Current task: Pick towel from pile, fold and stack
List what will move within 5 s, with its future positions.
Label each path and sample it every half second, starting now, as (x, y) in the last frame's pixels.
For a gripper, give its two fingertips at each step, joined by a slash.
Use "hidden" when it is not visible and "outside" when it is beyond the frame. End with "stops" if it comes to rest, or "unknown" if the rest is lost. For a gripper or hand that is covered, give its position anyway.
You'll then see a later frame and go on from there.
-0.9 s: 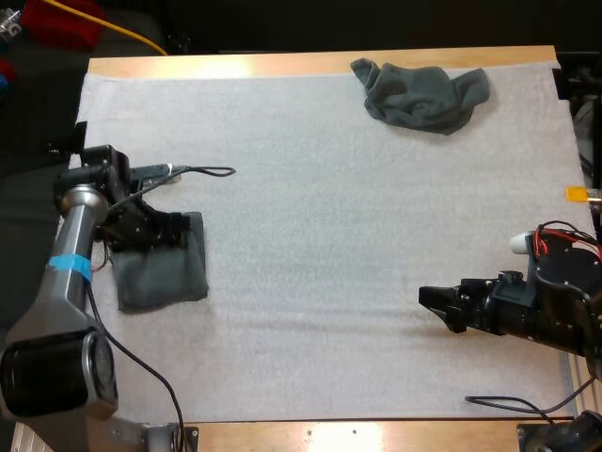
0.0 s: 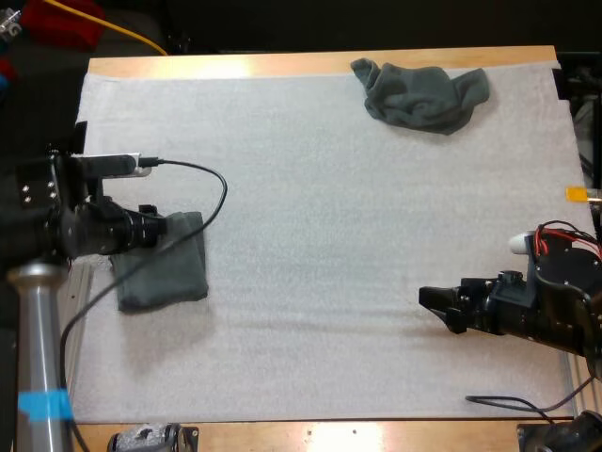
robot's left gripper: (119, 218)/(163, 207) (133, 227)/(180, 222) (123, 254)/(174, 253) (113, 279)/(166, 281) (97, 321)/(156, 330) (86, 401)/(151, 417) (110, 405)/(168, 419) (131, 364)/(183, 375) (147, 333)/(195, 343) (145, 326)/(194, 335) (145, 326)/(194, 335)
robot's right gripper: (422, 297)/(461, 272) (430, 278)/(476, 255) (471, 256)/(521, 242) (533, 264)/(590, 260) (573, 302)/outside (583, 339)/outside (577, 361)/outside (568, 331)/outside (543, 328)/outside (536, 331)/(595, 323) (536, 331)/(595, 323)

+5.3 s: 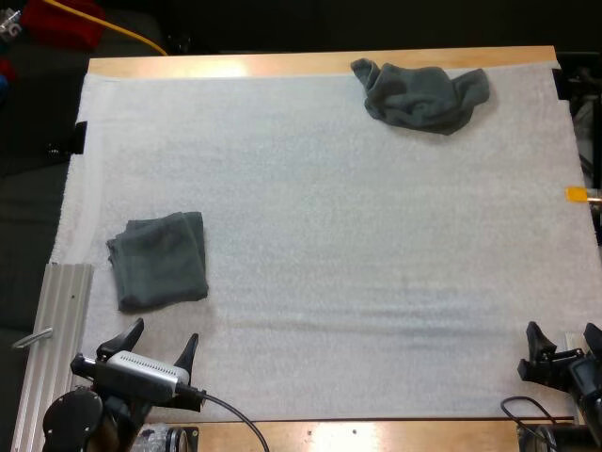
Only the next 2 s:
robot's left gripper: (145, 326)/(194, 335) (161, 328)/(207, 345) stops

